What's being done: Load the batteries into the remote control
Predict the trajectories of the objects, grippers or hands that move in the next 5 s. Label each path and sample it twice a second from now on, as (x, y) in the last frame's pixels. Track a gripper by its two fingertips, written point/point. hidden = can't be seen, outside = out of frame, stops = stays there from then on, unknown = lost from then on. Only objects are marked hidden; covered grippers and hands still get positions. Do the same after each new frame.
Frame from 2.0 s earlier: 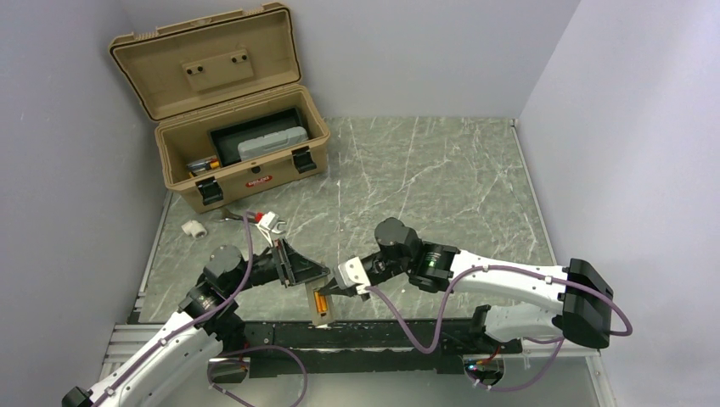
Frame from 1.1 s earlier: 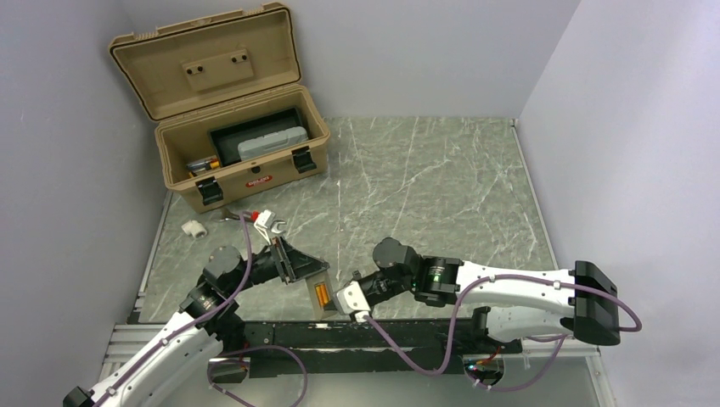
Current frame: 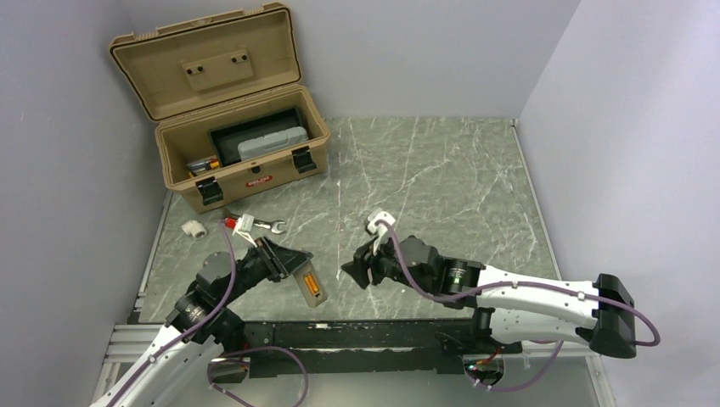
white remote control: (308, 281) (307, 281) (307, 282) (307, 282) (309, 281) (312, 271) (312, 266) (312, 261) stops
beige battery cover: hidden hidden hidden hidden hidden (347, 246) (335, 251) (324, 255) (316, 259) stops
robot's left gripper: (307, 254)/(311, 253) (306, 256)/(309, 255) (306, 257)/(310, 256) (306, 258)/(310, 256) (308, 257)/(311, 255) (307, 248)/(309, 246) (307, 231)/(308, 229) stops
robot's right gripper: (342, 265)/(356, 250) (370, 275)/(394, 271) (371, 279)/(387, 275) (372, 279)/(380, 276) (369, 276)/(376, 273) (345, 253)/(351, 249) (332, 260)/(337, 255) (325, 264)/(330, 258) stops

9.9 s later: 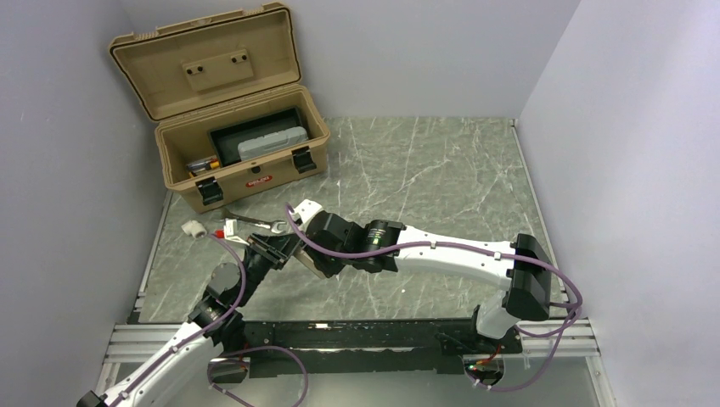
white remote control: (308, 257) (308, 257) (309, 257) (310, 258) (315, 270) (318, 280) stops
beige battery cover: (312, 261) (312, 261) hidden (315, 263) (319, 274) (322, 285) stops
robot's left gripper: (301, 234)/(303, 232) (302, 234)/(303, 232) (302, 234)/(303, 231) (303, 234)/(304, 232) (312, 249)/(313, 246) (316, 257)/(317, 254) stops
robot's right gripper: (318, 265)/(324, 259) (316, 267)/(325, 257) (314, 267)/(327, 254) (309, 257)/(325, 240) (340, 265)/(344, 244) (341, 300)/(332, 280) (335, 301)/(327, 286) (332, 302)/(323, 286) (333, 306)/(324, 292) (329, 303)/(321, 289) (327, 301)/(320, 288)

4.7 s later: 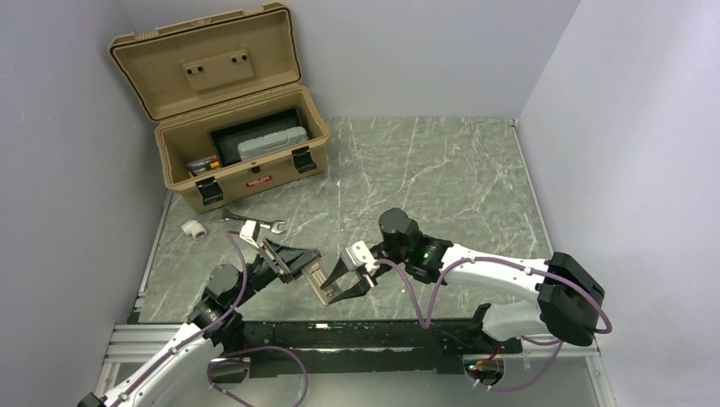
robot's left gripper: (319, 253)/(318, 250) (319, 253)/(318, 250) (320, 253)/(319, 251) (320, 252)/(319, 250) (320, 252)/(319, 250) (320, 252)/(320, 250) (321, 255)/(321, 252) (321, 257)/(321, 255) (317, 248)/(318, 248) (319, 242)/(319, 244) (320, 238)/(320, 240)
robot's right gripper: (329, 302)/(321, 289) (326, 300)/(319, 288) (325, 300)/(319, 289) (324, 298)/(318, 287) (323, 296)/(317, 285) (324, 296)/(318, 286) (325, 297)/(318, 284) (326, 292)/(319, 273) (325, 268)/(332, 250) (323, 275)/(334, 261) (323, 277)/(327, 270)

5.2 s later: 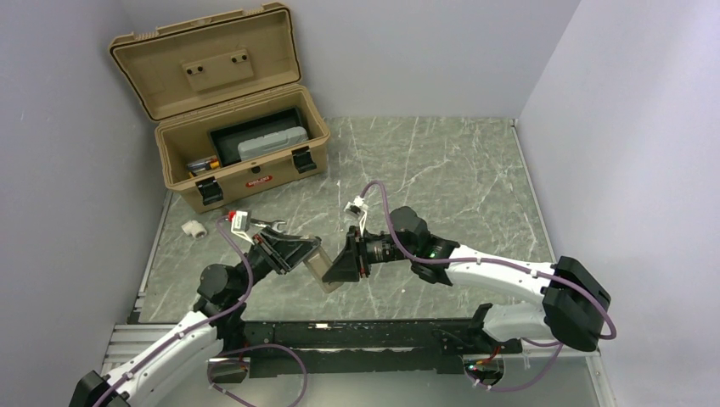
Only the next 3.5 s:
white remote control: (321, 266) hidden hidden hidden hidden hidden hidden (376, 262)
robot's left gripper: (319, 238)/(319, 240) (315, 237)/(318, 240) (281, 247)/(300, 239) (274, 257)/(296, 247) (274, 258)/(295, 248) (272, 261)/(295, 250) (267, 260)/(294, 252) (256, 259)/(285, 251)
robot's right gripper: (323, 278)/(325, 274) (331, 267)/(334, 263) (376, 255)/(383, 252) (387, 267)/(393, 264) (374, 274)/(389, 266) (347, 271)/(368, 260) (379, 247)/(409, 244) (395, 244)/(424, 246)

